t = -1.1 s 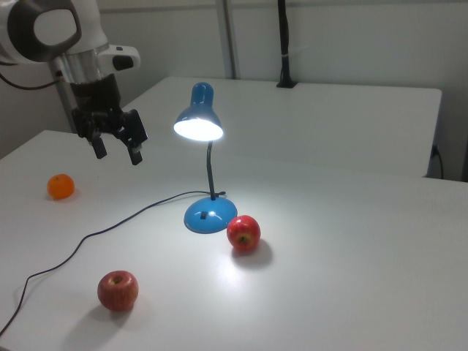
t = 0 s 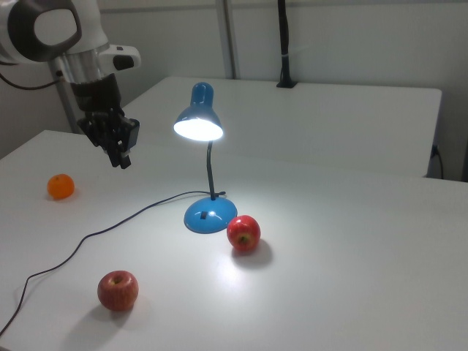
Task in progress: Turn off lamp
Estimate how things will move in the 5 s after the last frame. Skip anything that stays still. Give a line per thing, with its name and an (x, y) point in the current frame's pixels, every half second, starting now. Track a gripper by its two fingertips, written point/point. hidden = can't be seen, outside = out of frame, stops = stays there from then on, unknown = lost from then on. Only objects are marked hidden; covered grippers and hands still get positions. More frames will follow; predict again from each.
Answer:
black robot gripper: (116, 165)/(125, 167) (134, 180)/(141, 182) (151, 196)/(157, 197) (170, 209)/(174, 208) (189, 216)/(193, 215) (201, 220)/(204, 218) (203, 219)/(206, 218) (203, 220)/(207, 219) (202, 225)/(206, 223) (193, 224)/(196, 223) (175, 214)/(180, 213)

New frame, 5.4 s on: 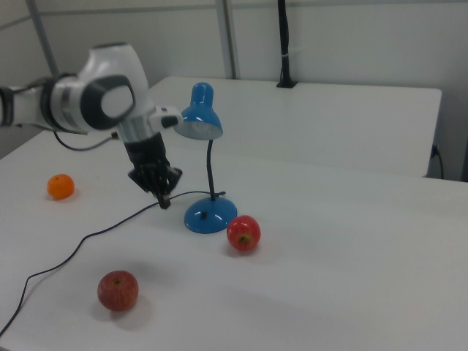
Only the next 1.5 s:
black robot gripper: (162, 207)/(167, 206) (145, 189)/(159, 189) (127, 171)/(152, 172) (116, 161)/(148, 162)

